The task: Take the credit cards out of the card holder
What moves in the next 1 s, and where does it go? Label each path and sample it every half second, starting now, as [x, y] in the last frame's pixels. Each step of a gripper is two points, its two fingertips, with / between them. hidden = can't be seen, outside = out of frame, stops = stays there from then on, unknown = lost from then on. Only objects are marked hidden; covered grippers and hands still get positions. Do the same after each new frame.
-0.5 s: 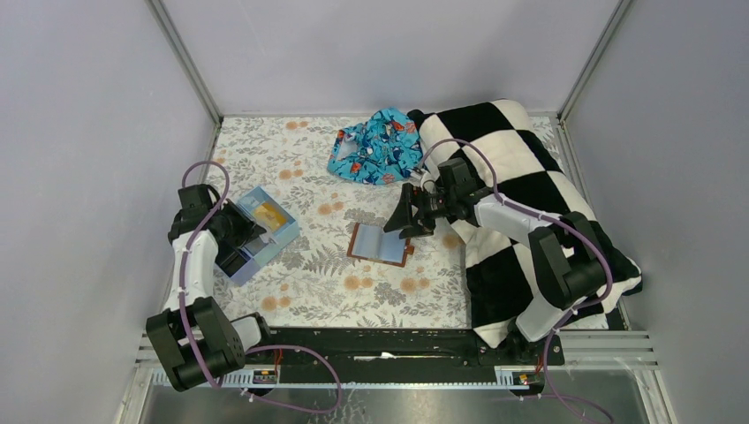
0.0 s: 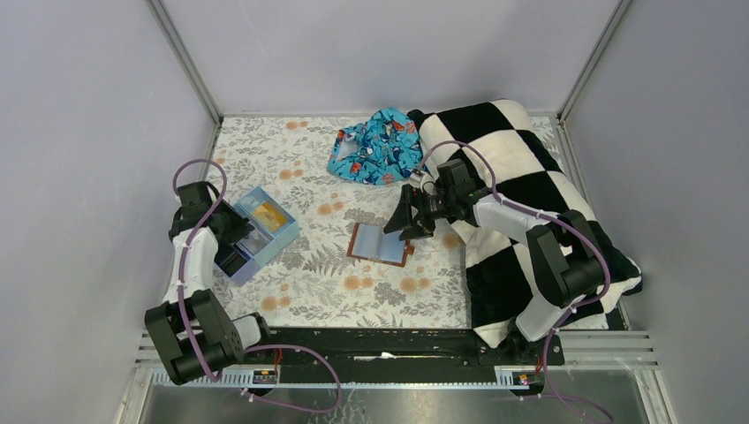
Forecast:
robot's left gripper: [252, 228]/[252, 228] [241, 223]/[245, 217] [270, 199]/[282, 191]
robot's right gripper: [384, 231]/[398, 237] [384, 231]/[398, 237] [390, 212]/[412, 216]

